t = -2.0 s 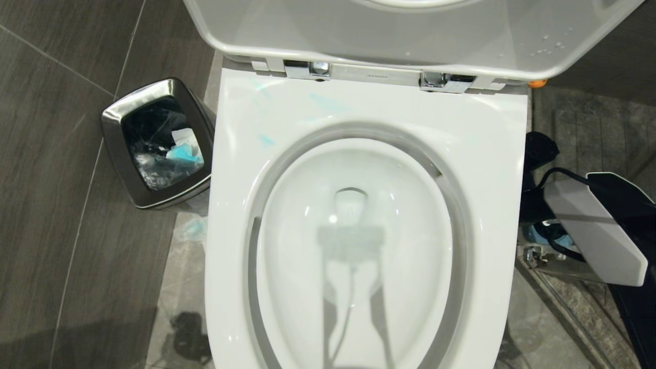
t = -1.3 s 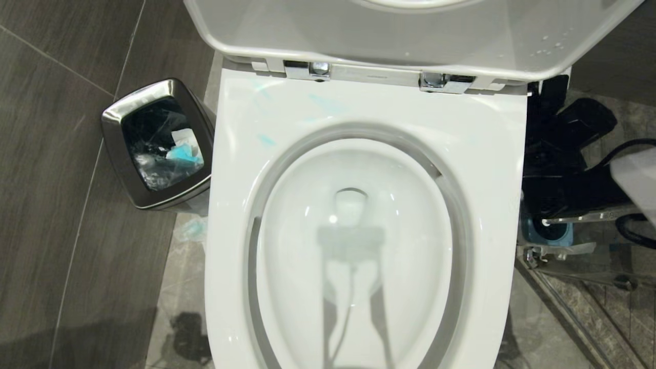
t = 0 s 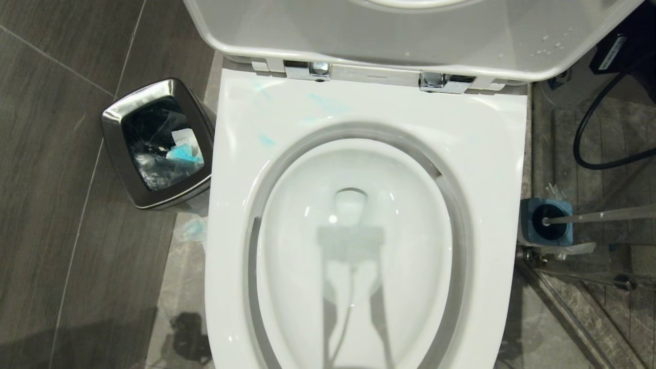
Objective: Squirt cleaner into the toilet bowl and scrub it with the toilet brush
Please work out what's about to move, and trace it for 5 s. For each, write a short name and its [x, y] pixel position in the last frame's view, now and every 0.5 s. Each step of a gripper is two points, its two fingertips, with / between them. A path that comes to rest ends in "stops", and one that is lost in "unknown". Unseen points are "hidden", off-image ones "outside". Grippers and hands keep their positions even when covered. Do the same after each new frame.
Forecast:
white cleaner bottle with orange cap: [603, 37] [624, 36] [638, 34] [647, 31] [654, 38] [655, 56] [655, 74] [655, 77] [655, 79] [618, 76] [575, 75]
robot's right gripper: [601, 15]/[642, 10] [633, 10]/outside outside outside outside outside outside outside outside [655, 52]/outside [551, 66]/[591, 53]

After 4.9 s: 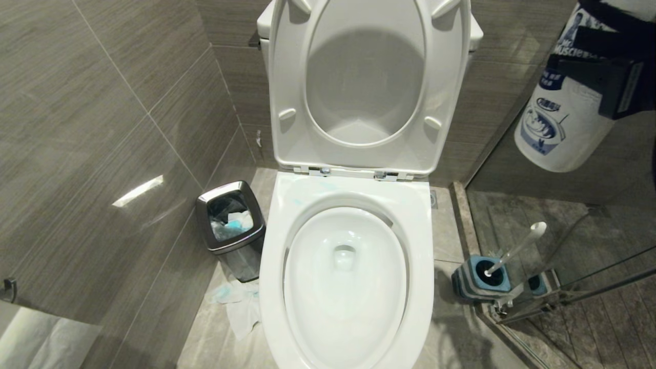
white cleaner bottle with orange cap: [585, 74] [538, 80] [511, 84] [490, 91] [485, 101] [485, 111] [487, 121] [488, 122] [484, 121] [481, 118] [473, 111]
robot's right gripper: [565, 60]/[606, 47] [502, 88]/[539, 75] [485, 91]/[521, 74] [462, 107]/[492, 84] [463, 114]/[489, 86] [467, 135]/[486, 102] [485, 138]/[500, 103] [490, 136]/[502, 100] [492, 137]/[500, 101] [497, 136]/[501, 100] [493, 111]/[494, 75]

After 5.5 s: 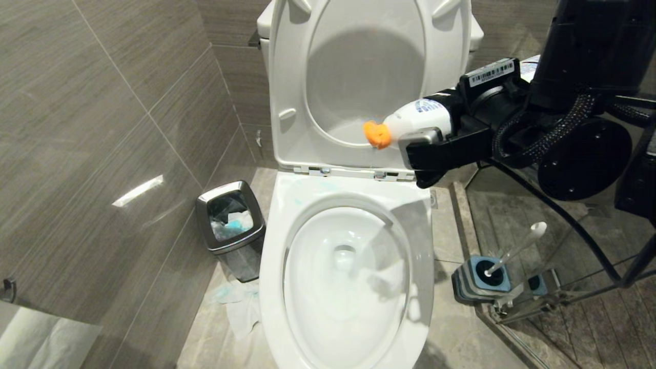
white cleaner bottle with orange cap: [464, 105] [460, 103] [459, 101] [455, 98] [452, 95] [451, 100] [451, 110] [457, 118] [486, 116] [519, 120] [558, 144]
robot's right gripper: [470, 117]/[465, 83] [466, 116]/[461, 83] [465, 113]/[459, 80] [459, 113]/[453, 79] [458, 105]/[454, 70] [449, 113]/[457, 77] [429, 134]/[452, 105] [425, 125]/[457, 103] [435, 110]/[471, 99] [496, 129]/[531, 120] [533, 148]/[563, 145]

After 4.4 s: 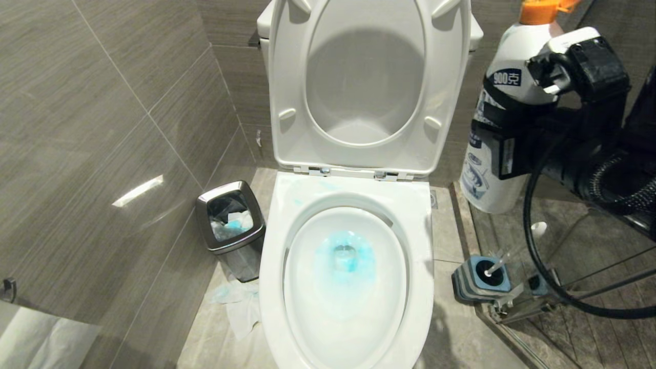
white cleaner bottle with orange cap: [509, 115] [558, 140] [529, 158] [489, 170] [466, 175] [452, 175] [452, 179] [451, 183] [451, 187] hidden hidden
robot's right gripper: [483, 125]/[518, 116] [534, 144]/[564, 140] [505, 161]/[529, 159] [469, 171]/[489, 169] [454, 173]/[473, 171] [442, 172]/[460, 170] [436, 168]/[453, 166] [426, 161]/[443, 160] [422, 155]/[438, 153] [419, 155]/[436, 153] [415, 163]/[431, 161]

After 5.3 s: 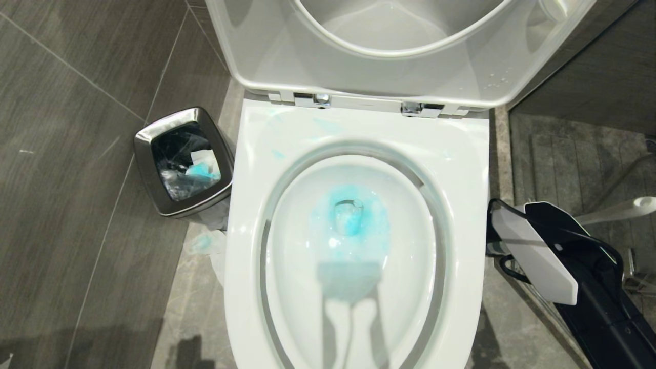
robot's right gripper: [416, 161]/[432, 159] [421, 157]/[437, 155] [425, 157]/[441, 155] [425, 156]/[442, 154] [426, 158]/[442, 156] [422, 159]/[445, 156] [419, 156]/[449, 153] [419, 169]/[452, 165] [430, 168]/[465, 165] [428, 169]/[464, 166] [415, 177]/[451, 172]

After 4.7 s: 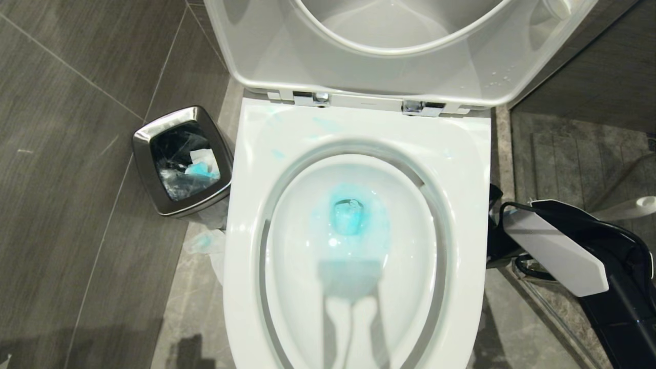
robot's right gripper: [422, 174]/[458, 170] [416, 178]/[452, 173] [423, 180]/[461, 174] [430, 180]/[469, 174] [445, 169]/[490, 163] [470, 154]/[521, 148] [499, 150]/[558, 144] [522, 143]/[588, 136] [537, 136]/[607, 128] [560, 128]/[605, 123] [630, 105]/[632, 105]

